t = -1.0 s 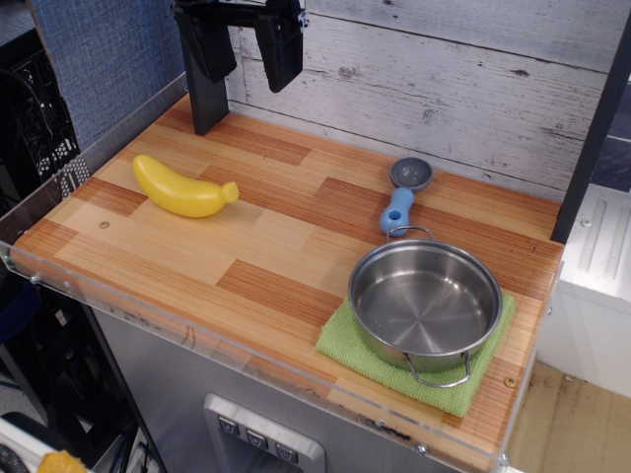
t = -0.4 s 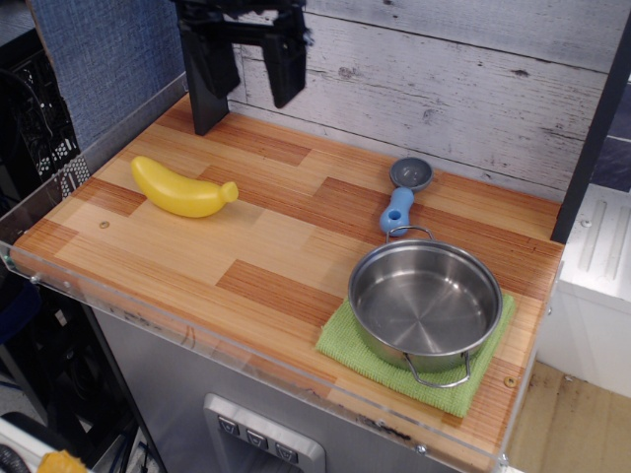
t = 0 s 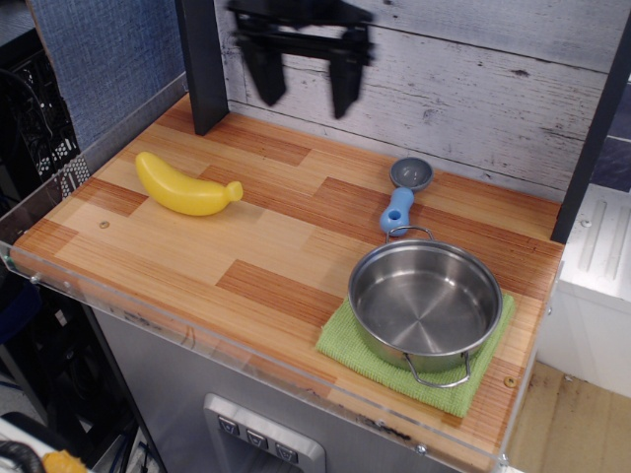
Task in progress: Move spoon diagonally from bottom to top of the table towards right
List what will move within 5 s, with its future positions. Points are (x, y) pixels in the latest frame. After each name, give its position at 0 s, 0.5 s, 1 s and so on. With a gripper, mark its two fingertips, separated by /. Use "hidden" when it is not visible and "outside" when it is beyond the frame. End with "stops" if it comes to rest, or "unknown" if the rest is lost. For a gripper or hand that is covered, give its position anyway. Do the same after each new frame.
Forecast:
spoon with blue handle and gray bowl: (404, 195) (404, 195) (396, 194) (393, 191) (387, 183) (317, 145) (177, 151) (124, 130) (95, 133) (107, 158) (120, 200)
black robot gripper: (271, 104)/(339, 117) (338, 151)/(403, 162) (388, 186)/(448, 198) (392, 189)/(436, 201) (392, 179)/(426, 188) (329, 141)/(362, 150) (195, 144)/(228, 155) (143, 124)/(171, 136) (115, 129)/(141, 140) (121, 155)/(152, 167) (135, 194)/(165, 205)

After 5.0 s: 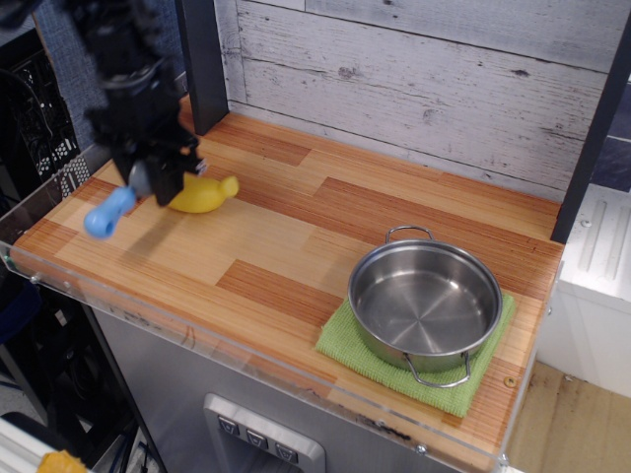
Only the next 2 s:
spoon with blue handle and gray bowl: (120, 200) (127, 223) (141, 242) (152, 242) (155, 241)
black robot gripper: (135, 194)/(165, 205) (139, 210)/(170, 220) (137, 224)/(179, 235) (136, 154)/(189, 163) (157, 112)/(221, 122)

